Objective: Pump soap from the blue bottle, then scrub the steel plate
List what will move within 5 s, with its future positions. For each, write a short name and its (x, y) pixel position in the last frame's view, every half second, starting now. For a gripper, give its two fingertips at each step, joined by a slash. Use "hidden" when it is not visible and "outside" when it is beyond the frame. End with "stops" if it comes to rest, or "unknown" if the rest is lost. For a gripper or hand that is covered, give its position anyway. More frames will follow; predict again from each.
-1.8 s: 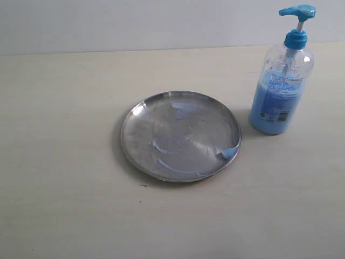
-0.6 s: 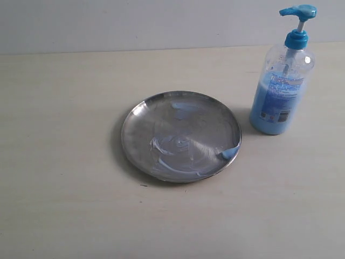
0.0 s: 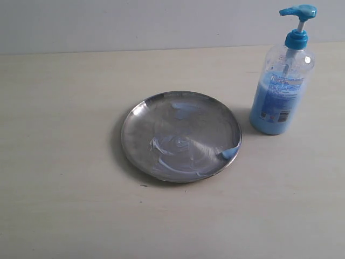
robot's right gripper: outside outside outside outside outside outside (339, 106)/(339, 106) (295, 127)/(332, 125) (276, 120)/(319, 114) (263, 114)/(316, 105) (259, 108)/(309, 101)

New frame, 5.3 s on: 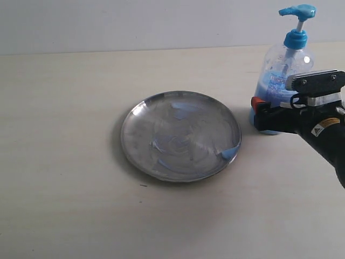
blue soap pump bottle: (282, 81) (282, 81) (282, 81) (282, 80) (281, 80) (278, 78) (269, 71) (261, 75) (259, 78) (257, 77) (256, 79)
robot's right gripper: (252, 103)/(300, 95) (249, 95)/(296, 90) (250, 86)/(297, 81) (253, 84)/(293, 80) (253, 84)/(294, 80) (249, 87)/(289, 78) (241, 85)/(280, 67) (235, 87)/(271, 67) (236, 88)/(273, 70) (232, 88)/(270, 70) (231, 90)/(269, 74)

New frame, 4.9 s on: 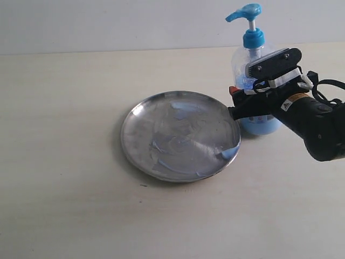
robot's left gripper: outside outside outside outside outside outside outside (54, 26)/(54, 26) (90, 13)/(91, 13) outside outside

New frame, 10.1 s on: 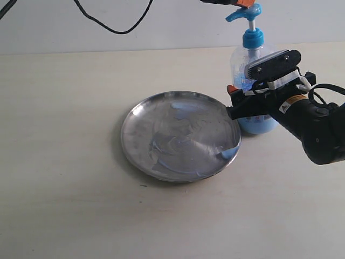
robot's left gripper: outside outside outside (268, 0)/(268, 0) (268, 0)/(268, 0) (268, 0)/(268, 0) outside/(268, 0) outside/(268, 0) (268, 3)/(269, 3) (268, 5)/(268, 5) (266, 6)/(267, 6)

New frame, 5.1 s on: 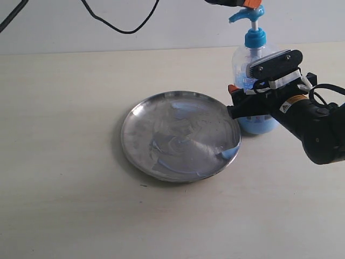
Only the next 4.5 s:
blue soap pump bottle: (256, 79) (256, 79) (257, 79) (257, 80) (257, 80) (258, 80) (256, 79) (255, 79) (263, 66) (275, 56)
robot's left gripper: (266, 8)/(266, 8) (265, 16)/(266, 16) (265, 17)/(266, 17) (265, 20)/(265, 20) (264, 24)/(265, 24) (266, 21)/(267, 21) outside outside outside outside
robot's right gripper: (229, 89)/(267, 74) (230, 89)/(268, 74) (230, 89)/(268, 74) (230, 89)/(268, 74) (230, 88)/(268, 74) (231, 88)/(269, 74) (230, 89)/(268, 74) (228, 89)/(266, 74) (230, 84)/(269, 69) (247, 61)/(291, 54)

